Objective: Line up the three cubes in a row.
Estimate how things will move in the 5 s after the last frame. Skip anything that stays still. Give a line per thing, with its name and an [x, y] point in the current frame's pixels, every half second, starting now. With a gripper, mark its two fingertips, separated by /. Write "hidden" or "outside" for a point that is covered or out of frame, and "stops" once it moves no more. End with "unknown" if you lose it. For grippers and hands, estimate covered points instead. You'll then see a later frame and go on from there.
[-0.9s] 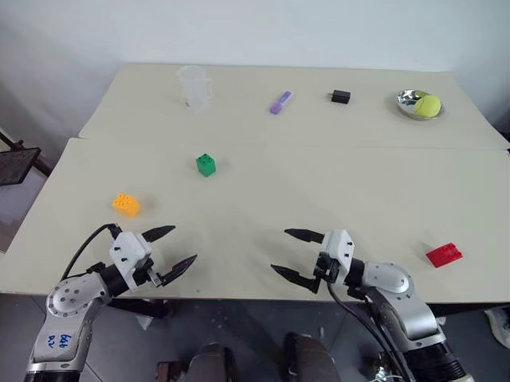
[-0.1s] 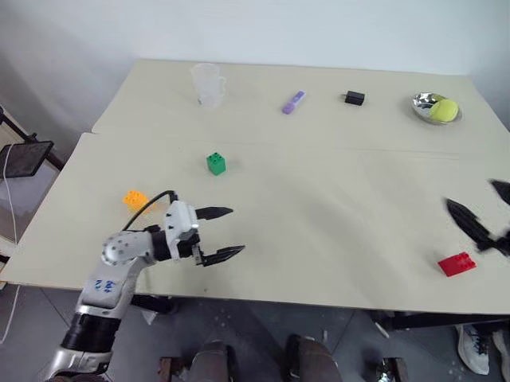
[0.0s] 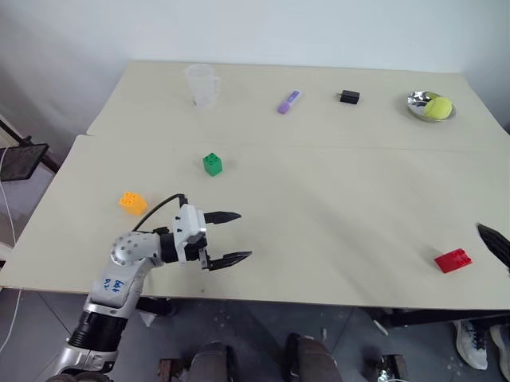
red toy cube: [453, 260] [450, 257] [438, 255] [415, 251] [392, 247] [382, 241] [390, 237] [395, 235] [395, 234] [394, 233] [312, 215]
orange toy cube: [133, 203] [132, 204] [134, 203] [135, 203] [136, 202] [128, 206] [131, 205] [131, 205] [130, 205] [130, 205] [124, 208]
left gripper: [241, 216]/[253, 252] [253, 222]/[263, 259] [251, 226]/[261, 263] [242, 228]/[254, 265] [233, 230]/[247, 267] [237, 229]/[251, 265] [241, 227]/[254, 263] [241, 227]/[254, 263] [240, 227]/[253, 262] [236, 228]/[249, 263] [232, 228]/[246, 263]
right gripper: [508, 213]/[477, 223] [489, 242]/[457, 259] [442, 235]/[420, 255] [378, 220]/[367, 242] [314, 205]/[315, 228] [389, 228]/[390, 244] [395, 225]/[395, 228] [418, 224]/[417, 228] [400, 223]/[400, 242] [379, 227]/[382, 243] [300, 208]/[302, 225]

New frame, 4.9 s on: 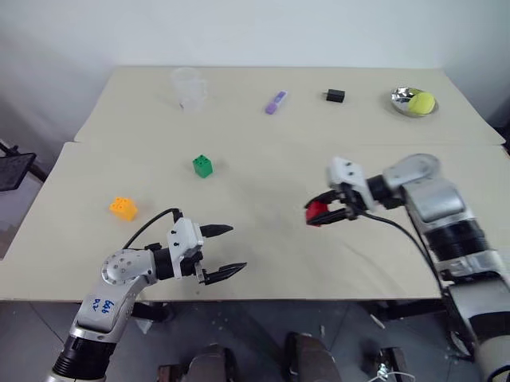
red toy cube: [317, 213] [293, 222] [294, 223] [295, 223] [295, 223] [295, 223] [296, 223] [292, 222] [296, 223] stops
green toy cube: [202, 166] [202, 166] [204, 166] [205, 166] [205, 165] [212, 163] [234, 200] [240, 217] [244, 217] stops
orange toy cube: [124, 208] [124, 208] [125, 207] [125, 206] [124, 205] [128, 201] [131, 199] [128, 201] [133, 199] [135, 198] [142, 201]
left gripper: [233, 228]/[247, 263] [228, 228]/[242, 263] [139, 239]/[169, 253] [128, 222]/[159, 229] [168, 188]/[190, 194] [206, 158]/[222, 166] [233, 191]/[242, 207] [228, 195]/[235, 223] [116, 226]/[143, 237] [82, 221]/[118, 220] [127, 200]/[150, 206]
right gripper: [304, 207]/[306, 223] [281, 214]/[284, 235] [330, 201]/[322, 232] [352, 195]/[338, 231] [356, 194]/[337, 229] [359, 193]/[337, 228] [355, 197]/[335, 233] [340, 201]/[326, 239] [312, 208]/[305, 251] [300, 210]/[297, 256] [303, 208]/[299, 253]

